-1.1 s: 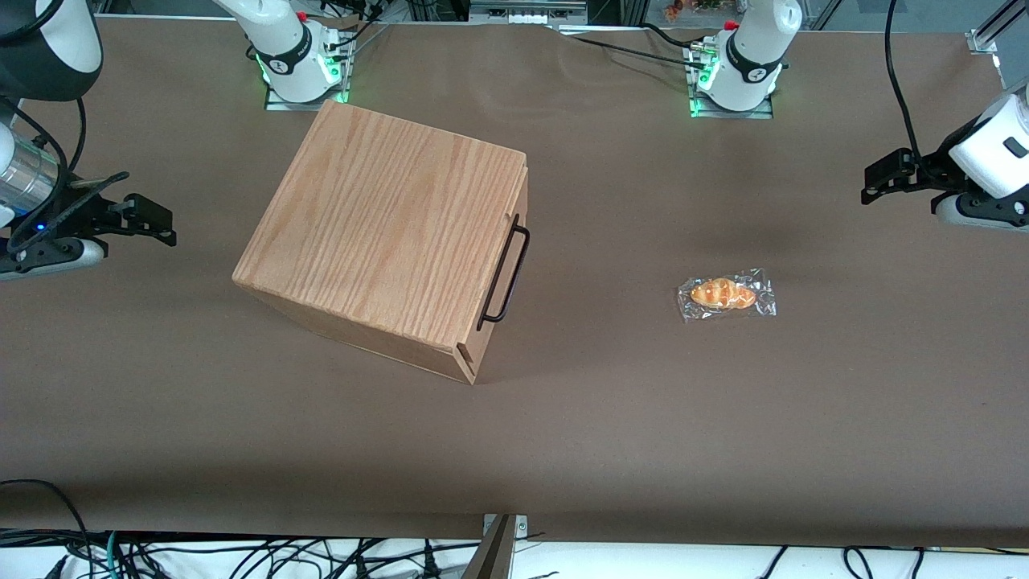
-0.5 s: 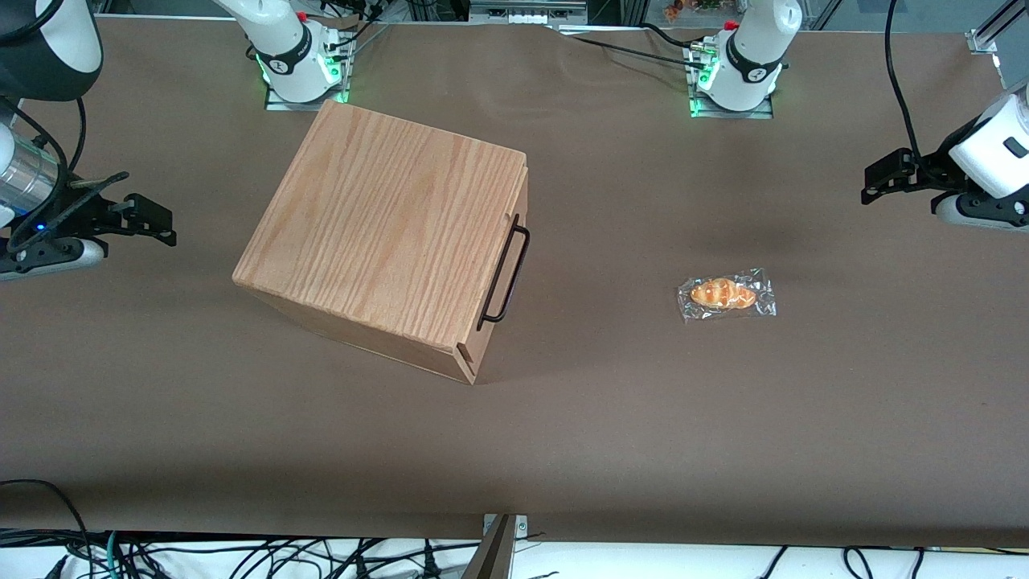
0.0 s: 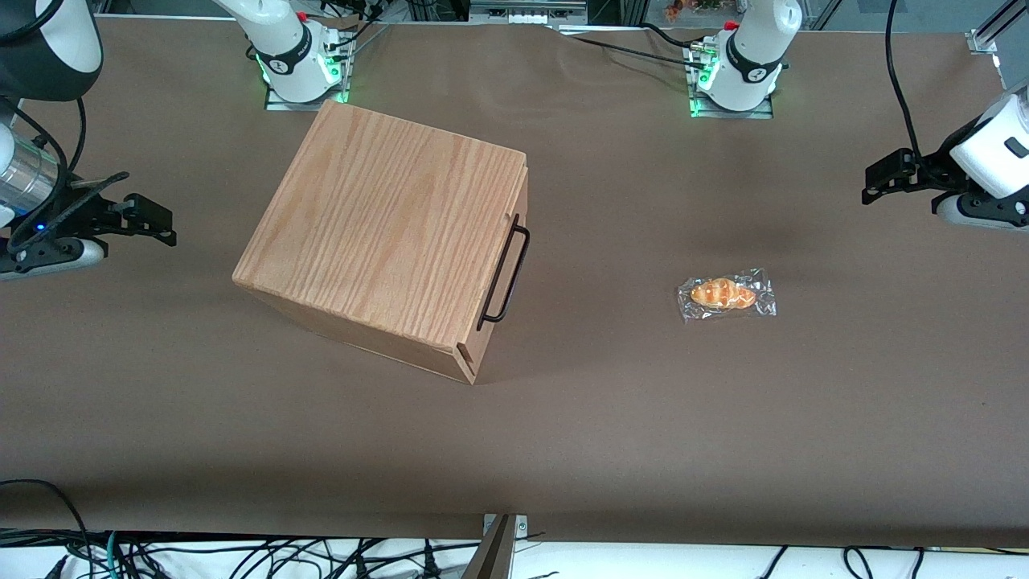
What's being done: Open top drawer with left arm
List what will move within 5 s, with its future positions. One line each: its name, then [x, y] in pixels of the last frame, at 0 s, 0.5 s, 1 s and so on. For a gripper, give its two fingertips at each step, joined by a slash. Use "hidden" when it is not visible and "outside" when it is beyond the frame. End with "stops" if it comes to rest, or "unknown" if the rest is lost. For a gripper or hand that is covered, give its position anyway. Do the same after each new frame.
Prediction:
wooden top drawer with black handle: [429, 251] [429, 251] [429, 251] [429, 251] [429, 251] [429, 251] [429, 251] [429, 251] [429, 251] [436, 253] [452, 257]
gripper: [866, 198]/[931, 206] [860, 196]/[925, 204] [850, 194]/[913, 203] [782, 185]/[839, 202] [687, 210]/[742, 227] [576, 262]/[627, 275] [524, 281]/[572, 292] [509, 271]/[557, 283] [510, 272]/[558, 285] [516, 277]/[563, 289] [533, 284]/[581, 297]

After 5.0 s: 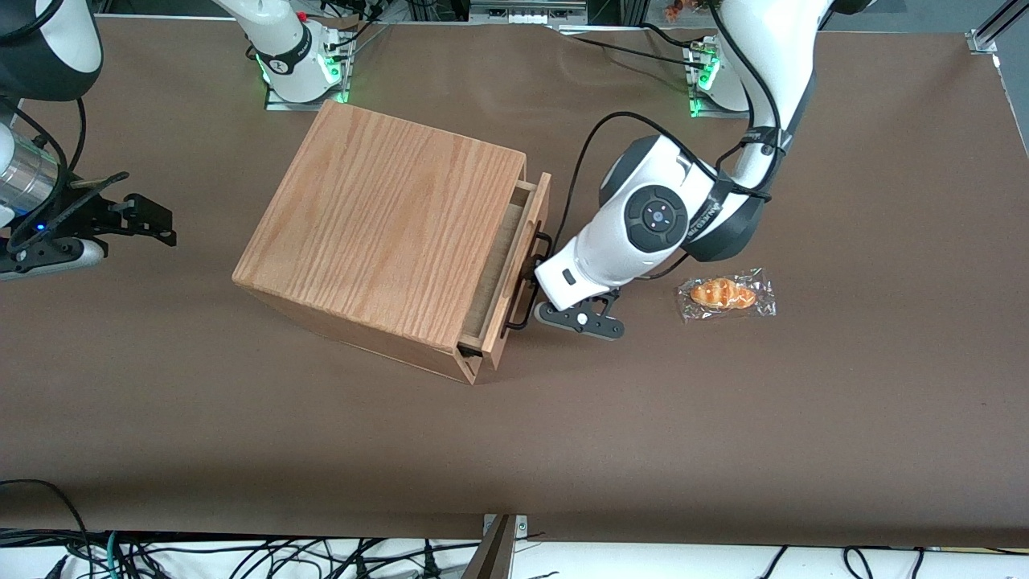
wooden top drawer with black handle: [452, 257] [494, 269] [511, 274] stops
gripper: [533, 284]/[581, 297] [574, 296]/[622, 310] [593, 305]/[640, 319] [593, 305]/[641, 319] [593, 304]/[641, 319] [594, 303]/[642, 318] [600, 290]/[648, 306] [650, 266]/[703, 281] [744, 231]/[807, 241] [817, 224]/[883, 228] [822, 205]/[888, 210]

